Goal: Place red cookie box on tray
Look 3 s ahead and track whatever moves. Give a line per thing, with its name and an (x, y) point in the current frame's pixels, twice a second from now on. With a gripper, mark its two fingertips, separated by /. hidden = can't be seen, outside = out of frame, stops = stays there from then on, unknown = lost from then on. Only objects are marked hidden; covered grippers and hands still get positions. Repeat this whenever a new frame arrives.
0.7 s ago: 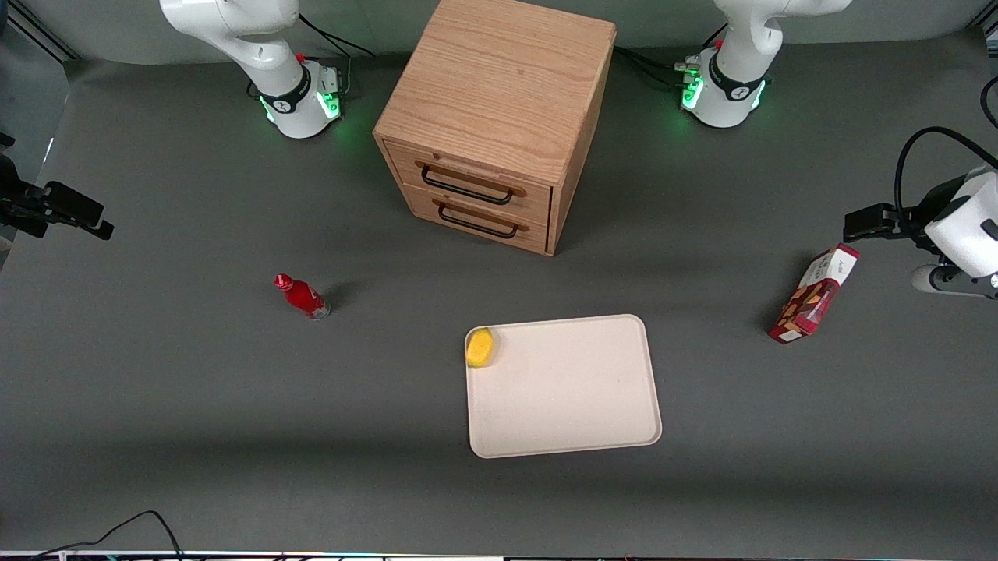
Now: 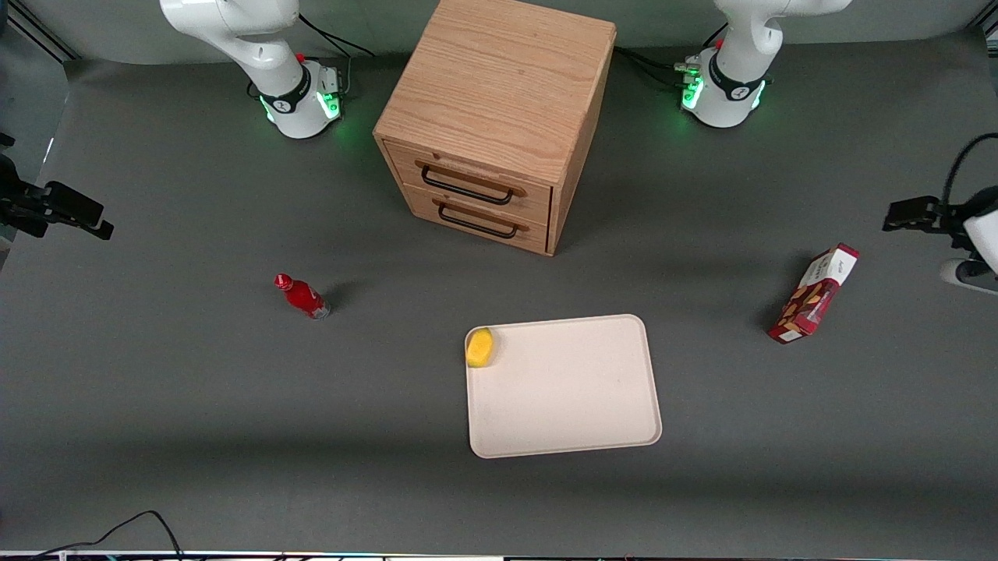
red cookie box: (814, 293) (814, 293) (813, 292) (839, 275) (769, 277) (696, 314) (655, 359)
right gripper: (884, 228)/(892, 207) (846, 262)/(848, 241) (814, 289)/(811, 268) (847, 273)/(845, 250) (774, 275)/(771, 254) (698, 310)/(693, 290) (658, 353)/(653, 334)

